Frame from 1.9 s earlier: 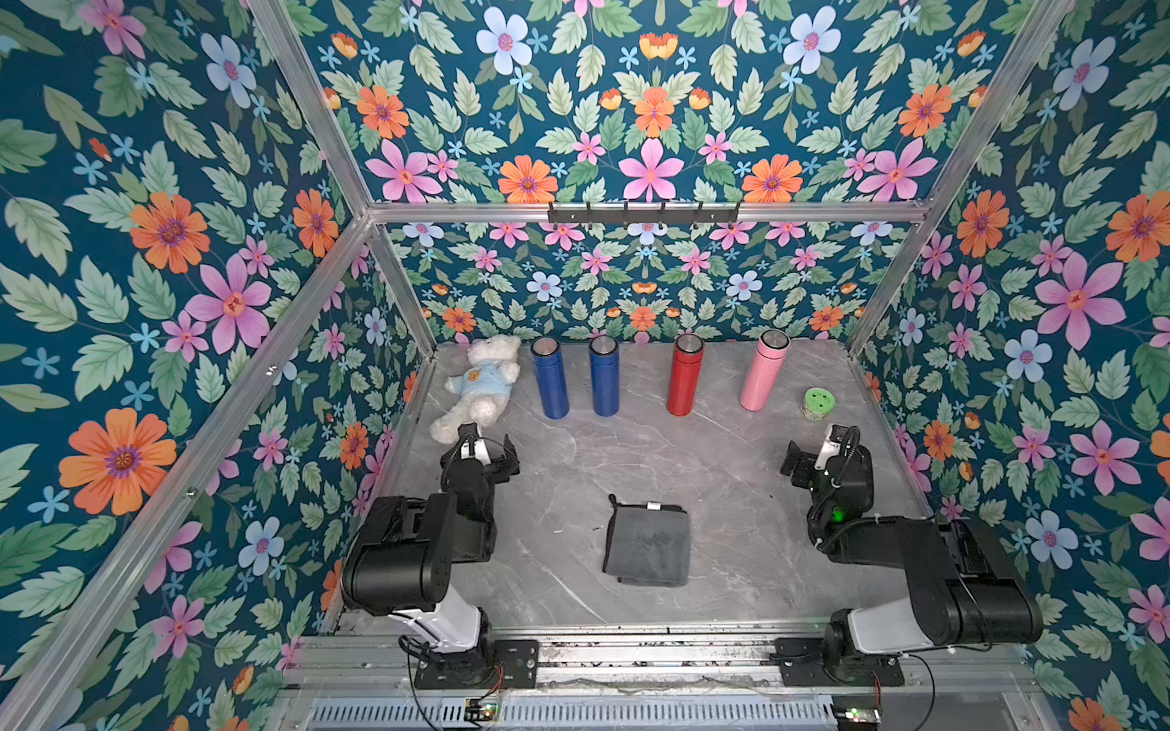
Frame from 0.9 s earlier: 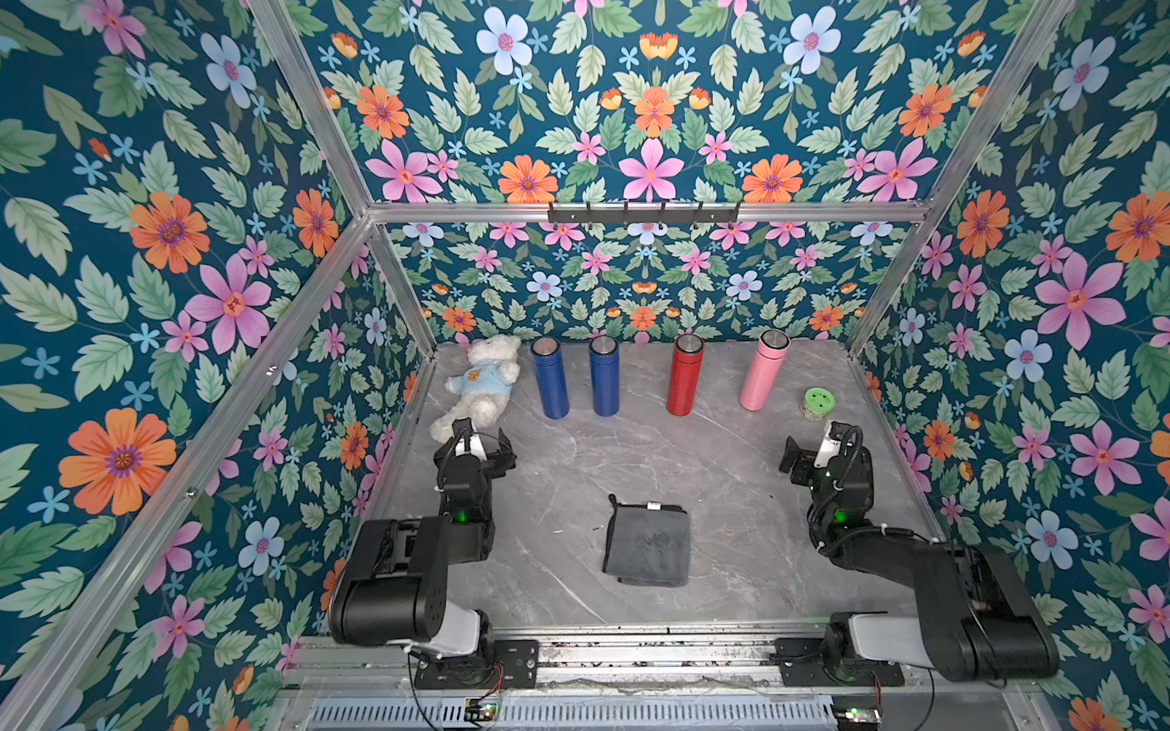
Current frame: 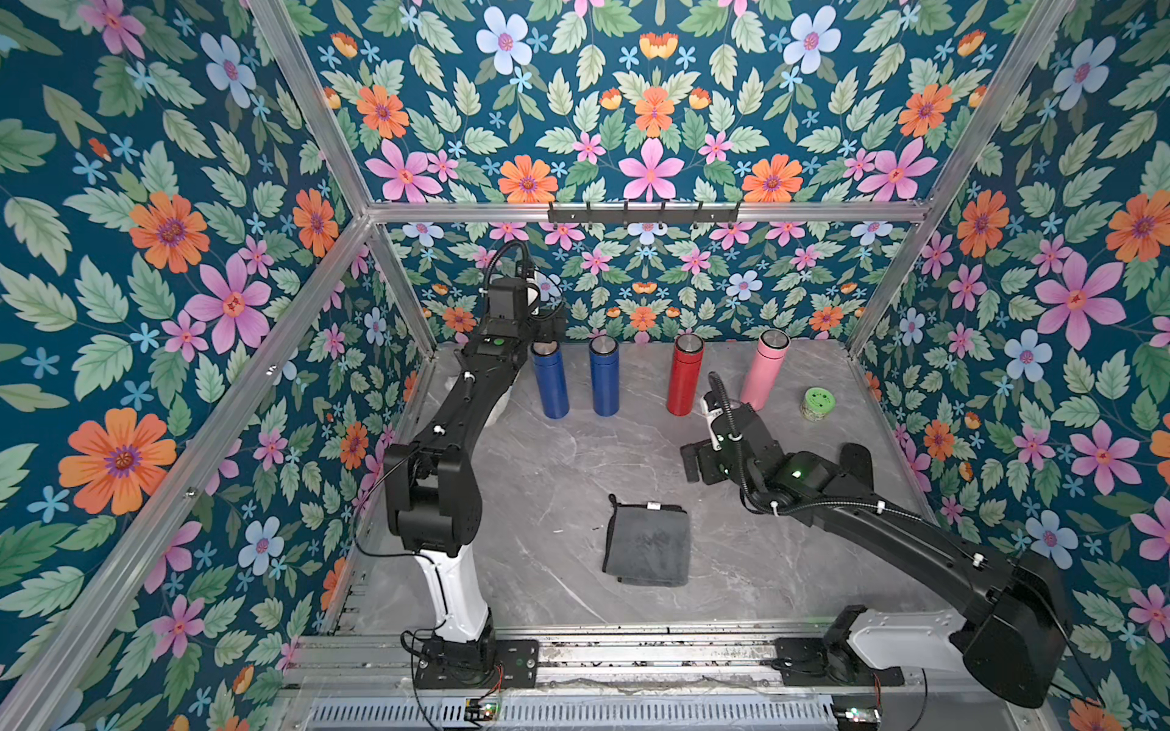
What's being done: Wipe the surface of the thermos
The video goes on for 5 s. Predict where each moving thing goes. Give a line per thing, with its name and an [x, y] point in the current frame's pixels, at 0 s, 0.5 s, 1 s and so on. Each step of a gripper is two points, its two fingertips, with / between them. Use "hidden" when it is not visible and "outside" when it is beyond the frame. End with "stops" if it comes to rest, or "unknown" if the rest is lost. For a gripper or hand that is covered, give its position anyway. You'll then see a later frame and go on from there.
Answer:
blue thermos: [550, 376] [550, 376] [550, 376] [550, 376] [550, 376] [550, 376] [548, 379] [543, 393] [539, 408] [568, 452] [608, 469]
gray cloth: [647, 543] [647, 543] [647, 543] [647, 543] [647, 543] [647, 543] [647, 543] [647, 544] [647, 545] [668, 539] [667, 469]
robot's left gripper: [514, 308]/[558, 311] [528, 330]/[569, 335] [528, 337]/[569, 341] [526, 339]/[567, 344] [525, 338]/[566, 343] [528, 348]/[567, 352] [534, 352]/[561, 355] [524, 362]/[553, 365] [521, 380]/[551, 384] [559, 418]/[586, 430] [604, 437]/[624, 458]
robot's right gripper: [683, 451]/[729, 437] [655, 493]/[699, 476] [648, 502]/[692, 485] [648, 506]/[692, 488] [650, 509]/[694, 491] [652, 509]/[697, 491] [650, 512]/[694, 492] [639, 546]/[679, 524] [646, 563]/[663, 554] [667, 556]/[671, 555] [666, 482]/[670, 481]

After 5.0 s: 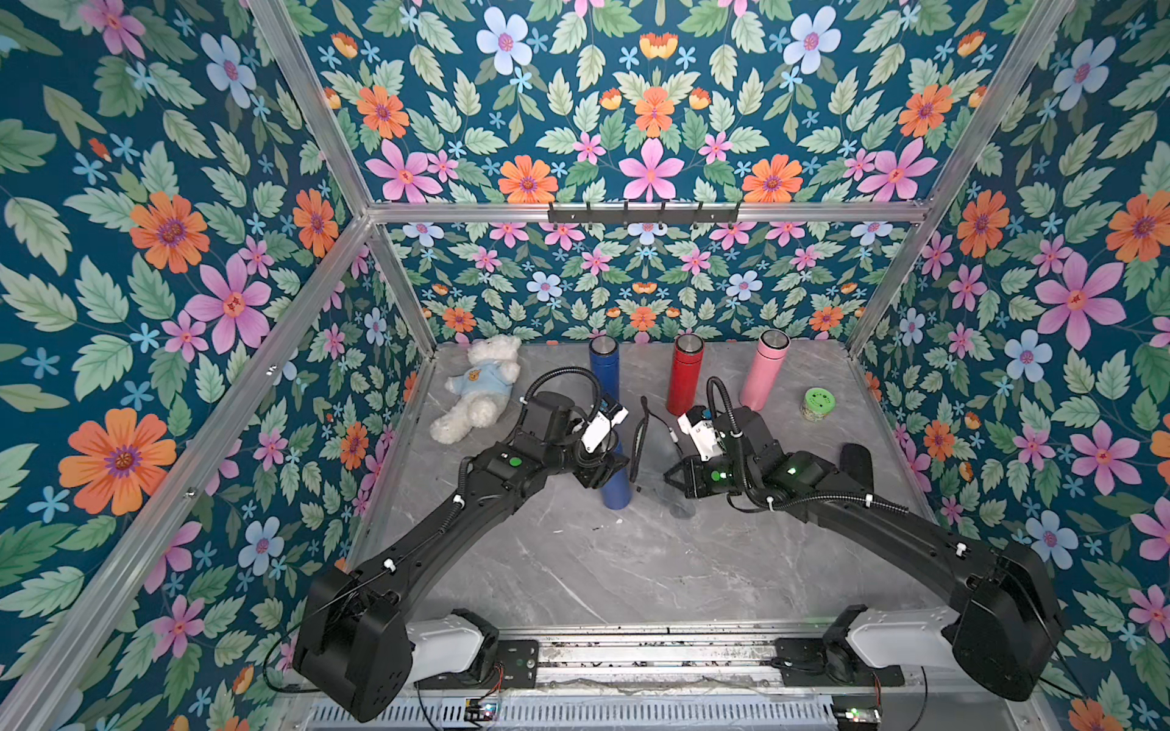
blue thermos: [611, 470] [623, 471] [628, 468] [629, 469] [630, 474] [631, 475] [629, 471] [631, 465] [633, 458] [635, 451] [632, 442]
gray cloth: [667, 464] [664, 470] [660, 474] [654, 489] [664, 465] [661, 479] [662, 470] [661, 468] [656, 480] [652, 492] [667, 487]
robot's left gripper: [607, 437]/[627, 459] [632, 445]/[647, 472] [637, 442]/[650, 469] [638, 441]/[650, 469] [636, 446]/[649, 472] [639, 447]/[651, 473] [633, 444]/[648, 470] [624, 431]/[649, 447] [620, 423]/[648, 431] [623, 417]/[652, 424] [623, 408]/[651, 415]
robot's right gripper: [665, 478]/[668, 477] [650, 475]/[653, 474] [647, 466]/[650, 466] [642, 498]/[644, 498] [649, 457]/[651, 457] [650, 477]/[652, 477] [647, 479]/[649, 479] [647, 480]/[649, 480] [644, 464]/[646, 464] [642, 487]/[644, 487] [656, 493]/[659, 491]

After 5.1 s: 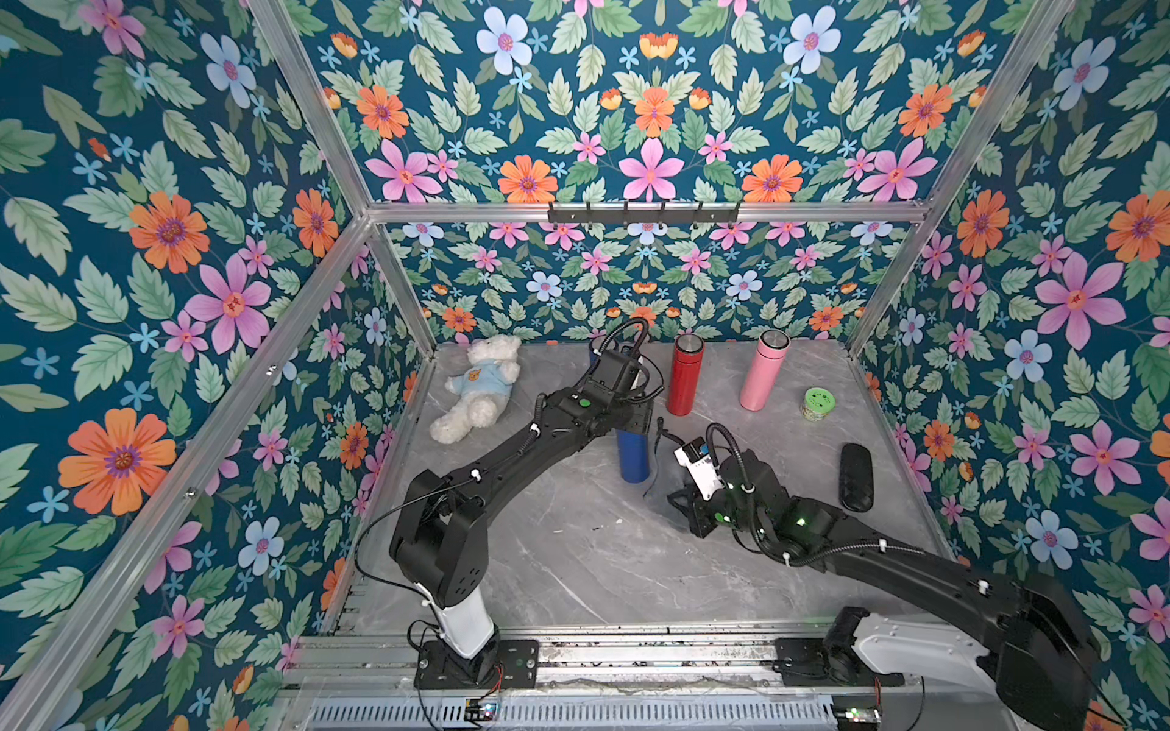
blue thermos: [631, 439] [636, 435] [636, 435] [636, 435] [636, 435] [637, 435] [638, 435] [642, 433] [642, 434] [633, 450] [629, 478]
gray cloth: [673, 484] [633, 508] [623, 484] [623, 477] [620, 469] [618, 469] [619, 457] [624, 470] [637, 488] [684, 502] [705, 492]
robot's left gripper: [622, 405]/[650, 411] [627, 411]/[654, 417] [629, 414]/[656, 422] [628, 414]/[655, 423] [628, 414]/[655, 422] [627, 415]/[654, 423] [627, 415]/[654, 423] [630, 413]/[657, 422] [628, 415]/[655, 425] [623, 428]/[648, 444] [631, 453]/[644, 481]
robot's right gripper: [668, 499]/[671, 496] [655, 519]/[657, 514] [644, 450]/[646, 446] [648, 482]/[650, 478] [636, 442]/[638, 438] [628, 480]/[629, 476] [619, 430]/[620, 426] [635, 462]/[636, 458] [646, 484]/[648, 480] [711, 505]/[715, 502] [700, 501]/[704, 500]

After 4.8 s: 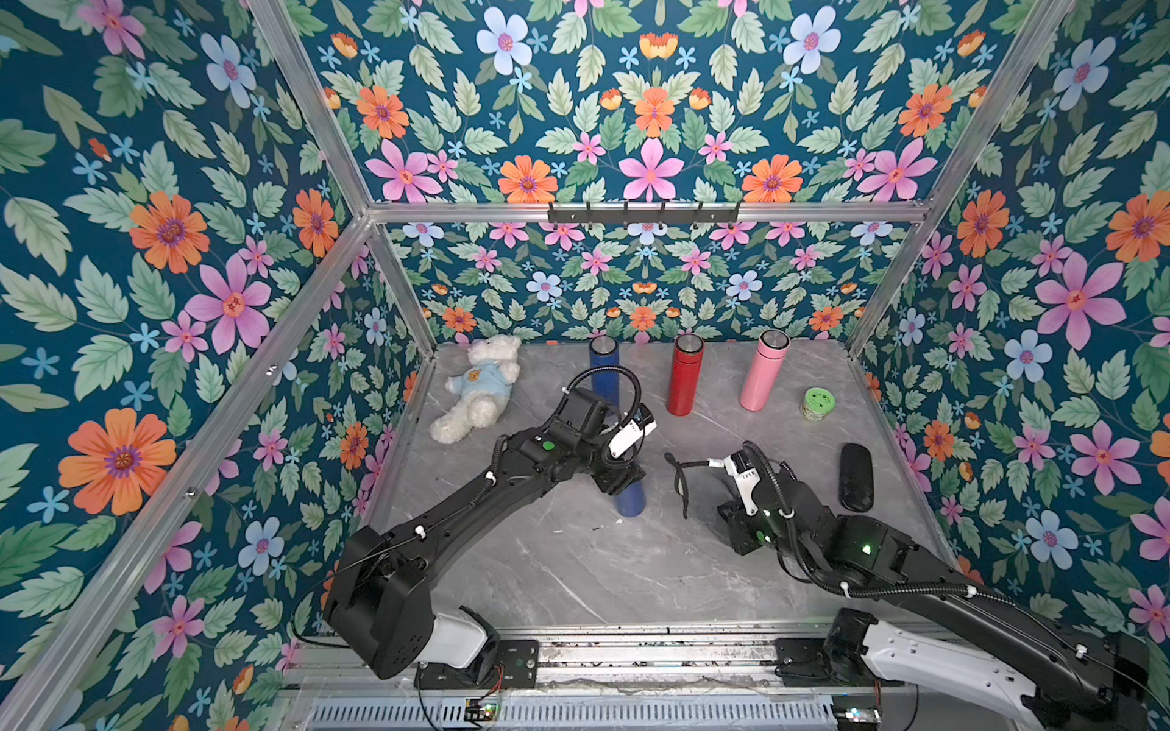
blue thermos: [627, 475] [634, 482] [642, 482] [642, 482] [647, 486] [644, 489] [645, 490] [645, 497] [647, 498] [649, 493] [650, 489]
gray cloth: [711, 501] [693, 473] [678, 470] [673, 493] [675, 455] [671, 479] [662, 468] [658, 477] [660, 477] [670, 482] [684, 481]
robot's left gripper: [625, 450]/[643, 474] [646, 463]/[650, 495] [653, 466]/[652, 499] [654, 465]/[652, 498] [662, 467]/[659, 500] [662, 472]/[659, 504] [663, 473]/[659, 507] [662, 481]/[658, 514] [663, 477]/[659, 510] [663, 473]/[663, 505] [656, 458]/[667, 486]
robot's right gripper: [718, 510]/[722, 508] [679, 476]/[682, 476] [662, 476]/[665, 476] [664, 494]/[666, 495] [659, 461]/[661, 461] [656, 496]/[658, 497] [640, 452]/[641, 452] [639, 496]/[640, 497] [632, 469]/[632, 471] [652, 496]/[655, 497] [674, 489]/[677, 489]

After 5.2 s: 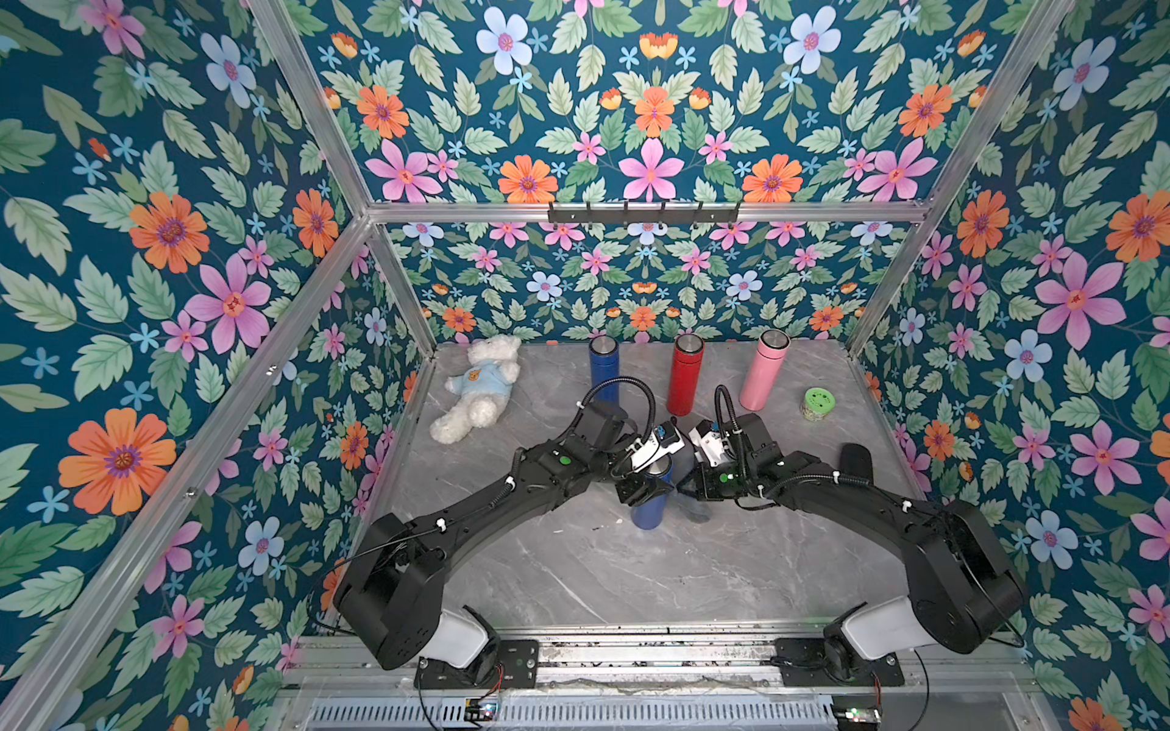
gray cloth: [687, 477] [691, 482] [694, 482] [695, 481] [697, 483] [699, 485] [703, 488] [707, 489] [713, 484] [705, 472] [695, 455]
robot's right gripper: [677, 488]/[680, 488] [682, 495]/[686, 495] [682, 495]/[685, 495] [683, 492]/[686, 492] [685, 494]/[688, 494] [687, 498]/[690, 498] [692, 501]/[695, 501] [696, 501]/[699, 501] [704, 495]/[707, 494] [688, 488]/[691, 487] [693, 468]/[697, 467]

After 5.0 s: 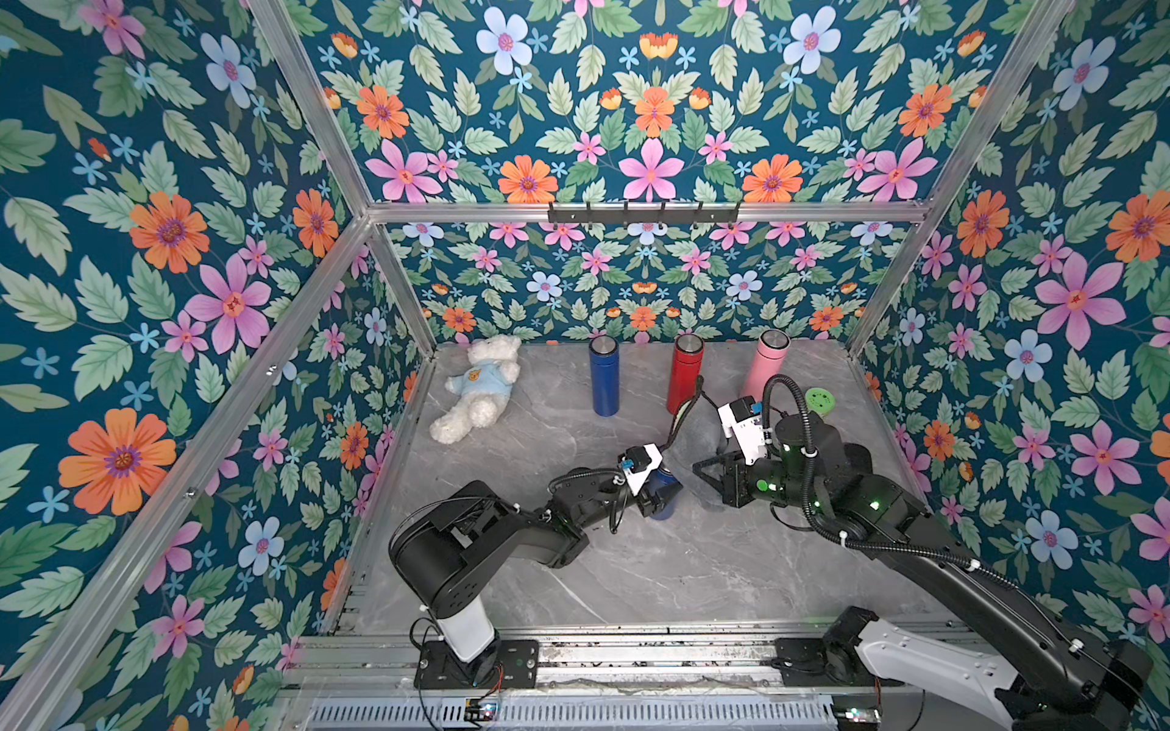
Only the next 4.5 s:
blue thermos: [662, 481] [658, 481] [658, 481] [658, 479] [655, 479] [634, 461] [626, 444] stops
gray cloth: [695, 455] [667, 444] [658, 443] [658, 429] [704, 445] [721, 476] [706, 473] [698, 466] [693, 457] [689, 455]
robot's left gripper: [671, 448]/[688, 475] [671, 443]/[689, 469] [670, 447]/[688, 473] [663, 442]/[682, 466] [656, 443]/[676, 465] [595, 432]/[610, 426] [583, 424]/[588, 412] [582, 428]/[585, 415] stops
robot's right gripper: [693, 468]/[697, 467] [662, 462]/[666, 461] [658, 465]/[661, 463] [657, 452]/[660, 451] [689, 444]/[692, 443] [718, 489]/[722, 488] [695, 481]/[698, 480] [684, 470]/[687, 470] [679, 463]/[682, 463] [675, 461]/[679, 461]

